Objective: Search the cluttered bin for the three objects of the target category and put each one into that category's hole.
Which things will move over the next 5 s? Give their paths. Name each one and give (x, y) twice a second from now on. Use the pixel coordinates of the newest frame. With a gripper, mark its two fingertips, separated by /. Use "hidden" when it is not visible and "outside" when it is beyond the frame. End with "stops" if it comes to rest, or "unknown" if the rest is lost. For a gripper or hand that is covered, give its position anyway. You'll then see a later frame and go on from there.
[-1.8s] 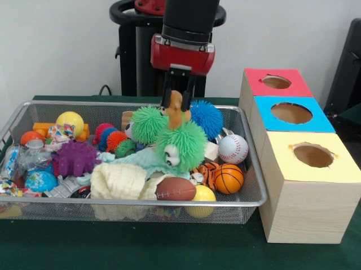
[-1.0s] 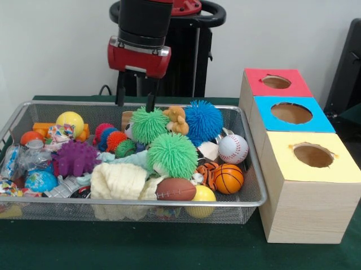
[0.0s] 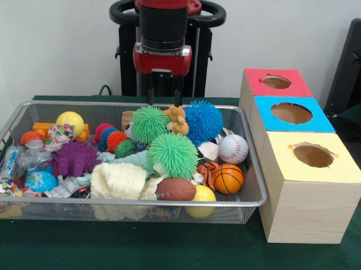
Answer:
brown plush animal: (177, 120) (177, 120) (177, 120) (177, 120) (177, 120) (177, 120) (177, 120) (177, 118) (178, 118) (179, 119) (183, 124)
gripper: (173, 105)/(153, 104) (196, 103)/(176, 103) (199, 111)/(179, 111) (187, 112)/(167, 111) (175, 110)/(156, 108) (177, 114)/(158, 112) (177, 114)/(158, 112) (179, 112)/(160, 110) (182, 110)/(163, 109) (192, 114)/(174, 114) (205, 121)/(186, 121)

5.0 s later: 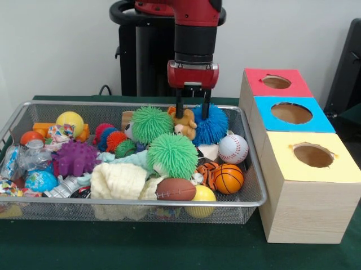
brown plush animal: (183, 124) (184, 125) (176, 123) (167, 121) (163, 130) (163, 134) stops
smaller green spiky ball: (152, 125) (152, 125) (147, 126) (140, 129) (124, 145) (119, 149) stops
blue spiky ball: (208, 124) (203, 122) (197, 121) (190, 120) (194, 123) (197, 124) stops
gripper: (202, 120)/(183, 119) (200, 119)/(182, 118) (183, 114)/(165, 112) (172, 115)/(154, 112) (156, 116)/(138, 112) (153, 118)/(135, 114) (160, 121)/(142, 117) (163, 122)/(145, 118) (164, 121)/(145, 118) (163, 119)/(145, 116) (171, 120)/(152, 117)

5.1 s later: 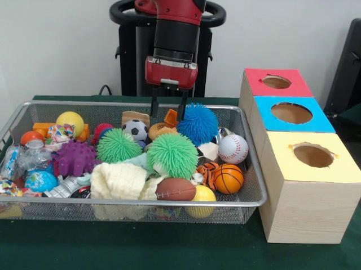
gripper: (175, 120)/(156, 117) (177, 121)/(158, 118) (176, 121)/(157, 119) (176, 122)/(157, 120) (174, 127)/(155, 125) (172, 132)/(153, 130) (170, 137)/(152, 135) (172, 140)/(153, 138) (177, 145)/(158, 144) (173, 147)/(173, 147) (171, 142)/(171, 142)

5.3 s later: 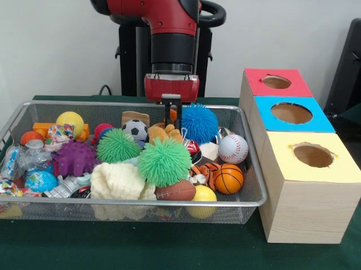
brown plush animal: (165, 135) (162, 132) (156, 133) stops
gripper: (170, 136)/(170, 136) (171, 111)/(171, 111) (178, 93)/(178, 93) (197, 95)/(183, 95) (192, 96)/(170, 95) (173, 105)/(151, 103) (163, 117)/(142, 114) (156, 130)/(135, 127) (155, 138)/(135, 136) (156, 137)/(137, 135) (159, 135)/(140, 134)

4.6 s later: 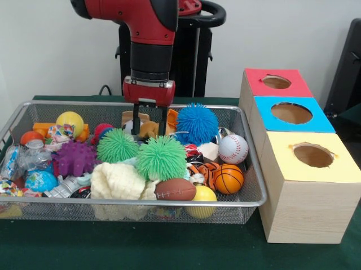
brown plush animal: (154, 133) (155, 133) (156, 133) (159, 131) (162, 128) (163, 127) (163, 126) (160, 126) (158, 127) (156, 130) (156, 130)
gripper: (156, 136)/(137, 134) (160, 136)/(141, 134) (162, 136)/(144, 135) (167, 135)/(149, 134) (176, 125)/(156, 124) (179, 122)/(160, 121) (175, 121)/(157, 119) (167, 121)/(149, 118) (161, 125)/(143, 123) (163, 127)/(145, 126) (168, 128)/(150, 127)

